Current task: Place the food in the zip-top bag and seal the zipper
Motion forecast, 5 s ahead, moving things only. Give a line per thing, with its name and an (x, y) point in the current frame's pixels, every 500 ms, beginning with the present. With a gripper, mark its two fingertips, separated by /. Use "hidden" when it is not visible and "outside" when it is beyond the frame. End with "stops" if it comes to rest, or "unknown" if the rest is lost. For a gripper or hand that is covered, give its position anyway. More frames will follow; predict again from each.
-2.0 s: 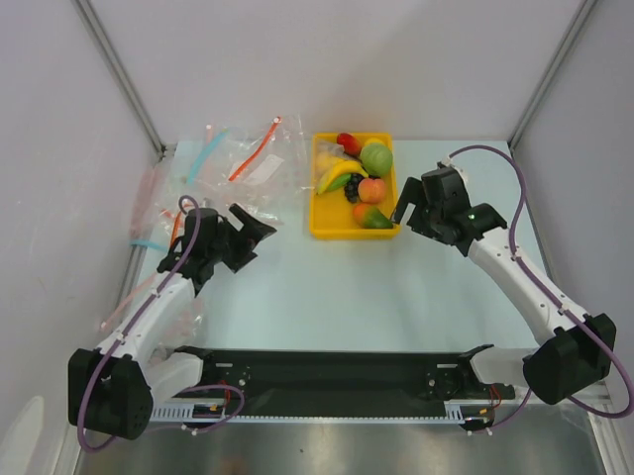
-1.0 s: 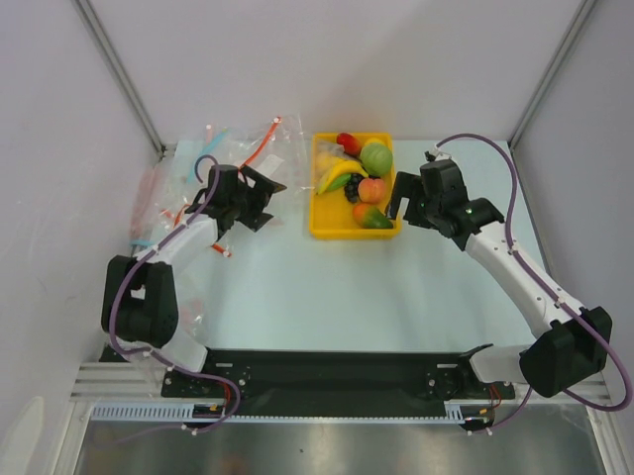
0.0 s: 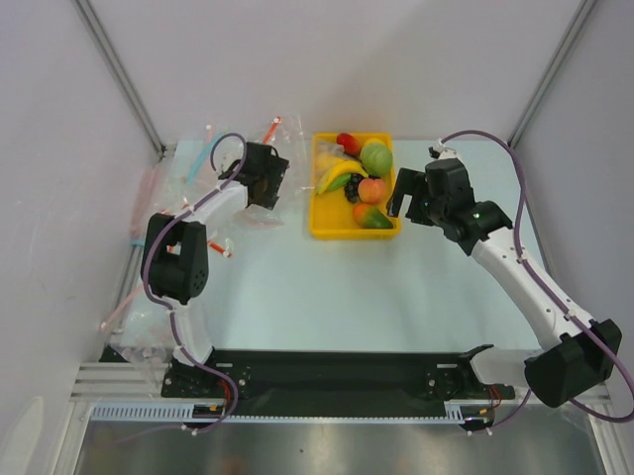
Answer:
clear zip bag with orange zipper: (281, 166) (281, 166) (281, 166) (276, 187) (285, 223) (298, 236) (309, 248) stops
robot's left gripper: (276, 197)/(286, 168) (279, 206)/(286, 181) (282, 189)/(282, 189) (265, 181)/(265, 181) (289, 248)/(289, 248) (282, 247)/(303, 238) (242, 239)/(270, 225) (248, 257)/(271, 243) (258, 265)/(276, 256) (252, 268)/(272, 258) (266, 264)/(266, 264)
robot's right gripper: (389, 204)/(424, 212) (390, 204)/(425, 212) (383, 207)/(417, 213) (364, 204)/(397, 210) (363, 200)/(396, 206) (362, 199)/(394, 207) (346, 212)/(377, 218) (321, 233)/(350, 236) (321, 239)/(350, 241) stops

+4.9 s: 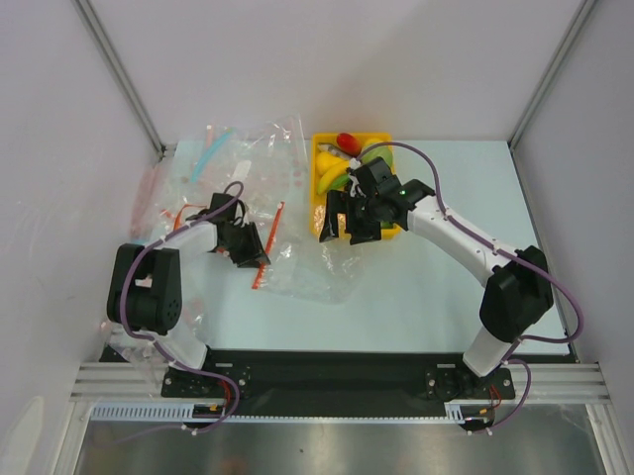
clear zip bag with orange zipper: (310, 252) (317, 249) (321, 235) (324, 222) (326, 218) (328, 222) (332, 226) (335, 232) (340, 239) (343, 243) (345, 237)
robot's left gripper: (261, 266)/(269, 262) (271, 261)/(271, 261) (271, 229)/(271, 229) (284, 225)/(284, 225) (288, 224)/(288, 224) (291, 226)/(291, 226) (296, 225)/(296, 225) (300, 228)/(300, 228) (302, 229)/(302, 229) (306, 229)/(308, 230) (298, 207)/(315, 210)
robot's right gripper: (322, 239)/(350, 242) (322, 240)/(350, 242) (302, 215)/(324, 219) (289, 220)/(314, 223) (292, 213)/(318, 216) (298, 198)/(323, 202) (303, 204)/(322, 207) (302, 204)/(325, 209) (312, 211)/(325, 213) (320, 212)/(320, 212) (322, 213)/(322, 213)

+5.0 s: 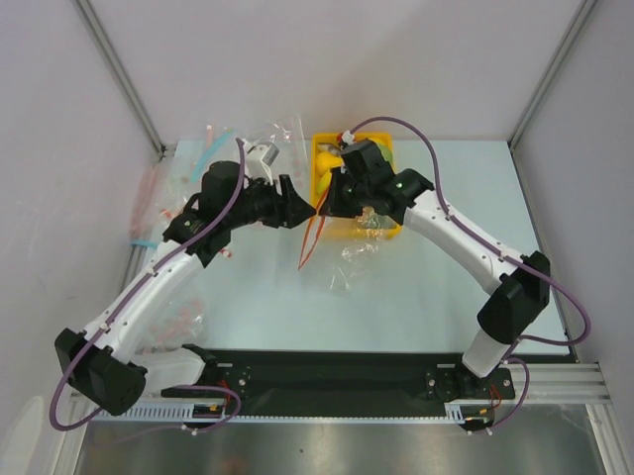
clear zip bag with orange zipper: (345, 237) (336, 229) (318, 223) (275, 210) (287, 239) (299, 239) (307, 233) (307, 231) (283, 219) (296, 231) (297, 234)
robot's left gripper: (298, 208)/(315, 210) (306, 217)/(312, 218) (301, 209)/(301, 209) (256, 192)/(256, 192) (285, 229)/(285, 229) (314, 233)/(314, 233) (325, 220)/(325, 220) (300, 213)/(300, 213) (270, 183)/(270, 183) (275, 224)/(275, 224) (292, 224)/(292, 224)
robot's right gripper: (321, 212)/(321, 212) (316, 211)/(316, 211) (310, 213)/(310, 213) (310, 213)/(310, 213) (314, 234)/(314, 234) (345, 246)/(351, 246) (327, 237)/(345, 239) (354, 247)/(372, 254) (314, 229)/(337, 233) (306, 233)/(330, 235) (313, 229)/(337, 232)

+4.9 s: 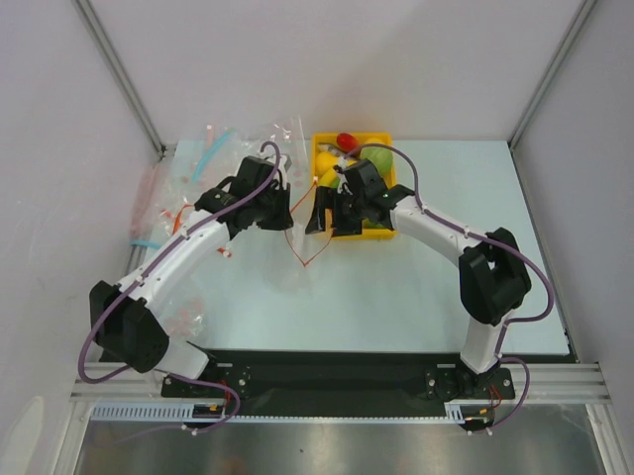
clear zip bag with orange zipper: (299, 235) (290, 231) (274, 232) (264, 243) (265, 249) (264, 246) (263, 244) (267, 242) (272, 239) (276, 239) (284, 244)
orange-green mango: (371, 217) (371, 217) (371, 217) (371, 217) (372, 217) (372, 217) (371, 216) (358, 206) (337, 202) (318, 229) (307, 241)
robot's left gripper: (291, 223)/(291, 223) (294, 217)/(294, 217) (275, 205)/(275, 205) (272, 237)/(272, 237) (280, 233)/(280, 233) (274, 235)/(274, 235) (273, 230)/(273, 230) (278, 228)/(278, 228) (283, 222)/(283, 222) (289, 218)/(289, 218) (298, 226)/(298, 226)
robot's right gripper: (308, 231)/(332, 234) (336, 223)/(348, 225) (321, 235)/(321, 235) (308, 239)/(325, 242) (337, 211)/(361, 211) (360, 218)/(386, 210) (360, 226)/(382, 219) (353, 216)/(372, 211) (324, 213)/(340, 206) (302, 243)/(318, 239) (303, 231)/(319, 234)

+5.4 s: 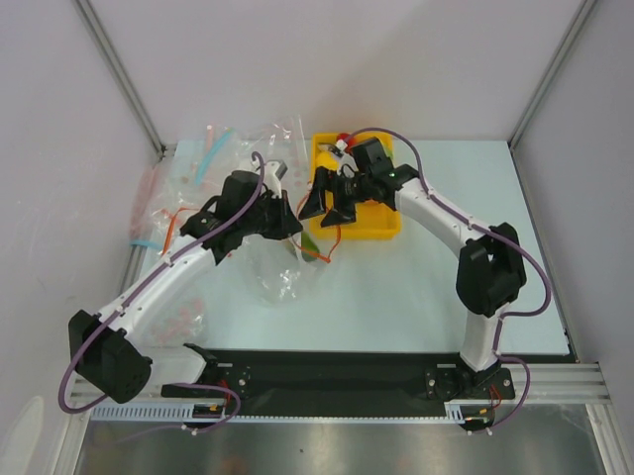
clear zip bag with orange zipper: (291, 249) (281, 221) (265, 209) (241, 223) (252, 228) (252, 228) (254, 228) (257, 227) stops
orange-green mango: (303, 243) (275, 259) (261, 240) (218, 251) (230, 258) stops
peach: (371, 190) (371, 190) (371, 190) (372, 190) (372, 188) (371, 184) (372, 188) (373, 189) (375, 188) (375, 185) (361, 174)
robot's left gripper: (301, 227)/(301, 227) (281, 207)/(281, 207) (234, 187)/(234, 187) (239, 206)/(239, 206) (254, 219)/(254, 219) (255, 219)/(255, 219) (259, 218)/(259, 218) (268, 214)/(268, 214) stops
robot's right gripper: (301, 217)/(321, 224) (340, 177)/(361, 183) (356, 179)/(381, 187) (361, 184)/(386, 190) (364, 188)/(389, 191) (362, 184)/(385, 186) (364, 185)/(385, 187) (347, 181)/(376, 181) (361, 183)/(391, 187) (365, 196)/(387, 199) (354, 182)/(377, 184)

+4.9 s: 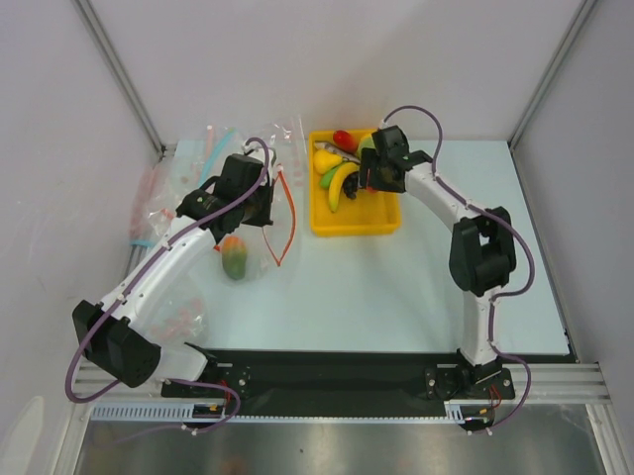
clear zip bag with orange zipper: (259, 227) (264, 225) (274, 223) (277, 222) (274, 229) (271, 228) (267, 225) (269, 226) (271, 226) (283, 222) (296, 218)
orange-green mango: (234, 257) (243, 258) (265, 259) (267, 261) (264, 269) (263, 265) (257, 260) (261, 261) (261, 261) (265, 258) (285, 256)
peach: (372, 178) (325, 172) (296, 190) (280, 215) (270, 252) (268, 249) (262, 246) (265, 249) (265, 249) (275, 246) (292, 240)
yellow banana: (338, 184) (338, 184) hidden hidden hidden (338, 184) (338, 184) (338, 185) (339, 187) (340, 165) (328, 147)
robot's left gripper: (268, 214)/(268, 214) (271, 211)/(271, 211) (273, 206)/(273, 206) (268, 207)/(268, 207) (263, 214)/(263, 214) (243, 205)/(243, 205) (245, 210)/(245, 210) (252, 209)/(252, 209) (256, 211)/(256, 211) (272, 203)/(272, 203) (286, 201)/(286, 201)
robot's right gripper: (362, 186)/(385, 189) (305, 190)/(326, 188) (283, 220)/(301, 214) (287, 232)/(300, 228) (301, 220)/(327, 212) (349, 171)/(383, 177) (354, 171)/(378, 183) (339, 168)/(359, 182) (338, 170)/(346, 176) (340, 137)/(350, 141) (317, 145)/(323, 146)

